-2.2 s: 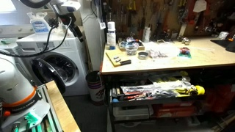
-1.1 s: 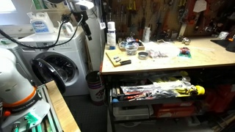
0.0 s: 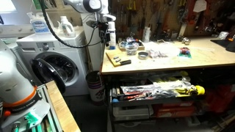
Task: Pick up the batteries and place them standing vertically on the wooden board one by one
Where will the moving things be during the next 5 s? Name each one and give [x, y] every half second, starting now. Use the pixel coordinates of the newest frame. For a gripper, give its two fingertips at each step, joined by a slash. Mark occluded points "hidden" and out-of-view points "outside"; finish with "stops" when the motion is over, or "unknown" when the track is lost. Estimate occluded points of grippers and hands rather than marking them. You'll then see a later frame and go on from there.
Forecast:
small cylindrical battery: [116, 58] [116, 58] [116, 58] [116, 58] [116, 58] [116, 58] [116, 58] [116, 58] [116, 58] [117, 56] [118, 52]
gripper: [108, 46]/[103, 43] [109, 47]/[105, 44] [112, 53]/[108, 49] [116, 56]/[110, 52] [118, 57]/[112, 53] [120, 58]/[114, 53] [120, 58]/[115, 55] [119, 58]/[116, 56] [118, 57]/[117, 57] [119, 56]/[118, 55] [122, 51]/[121, 50]

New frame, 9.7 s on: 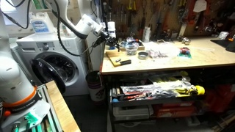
gripper: [119, 47]/[120, 47] [119, 49]/[119, 49] [119, 50]/[120, 49] [118, 51]/[119, 50] [117, 50]/[119, 46] [118, 44]/[120, 40] [119, 41]/[121, 38] [119, 41]/[121, 38] [121, 44]/[122, 43] [123, 50]/[122, 48] [124, 54]/[121, 51]

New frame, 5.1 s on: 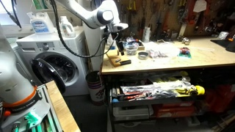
small cylindrical battery: [118, 60] [118, 60] [118, 60] [118, 61] [119, 60] [120, 57] [121, 53] [120, 53] [119, 54] [117, 54] [116, 54]
gripper: [123, 55]/[121, 52] [122, 60]/[119, 56] [121, 62]/[119, 60] [121, 61]/[120, 60] [121, 61]/[120, 60] [122, 57]/[122, 56] [123, 53]/[122, 53] [123, 52]/[123, 52] [120, 53]/[121, 53] [119, 53]/[119, 52] [118, 53]/[119, 53]

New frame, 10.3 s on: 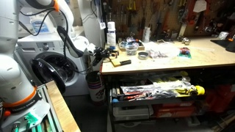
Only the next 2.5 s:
gripper: [115, 55]/[117, 52] [113, 54]/[116, 50] [114, 51]/[117, 46] [111, 47]/[115, 44] [107, 46]/[112, 44] [107, 46]/[111, 44]

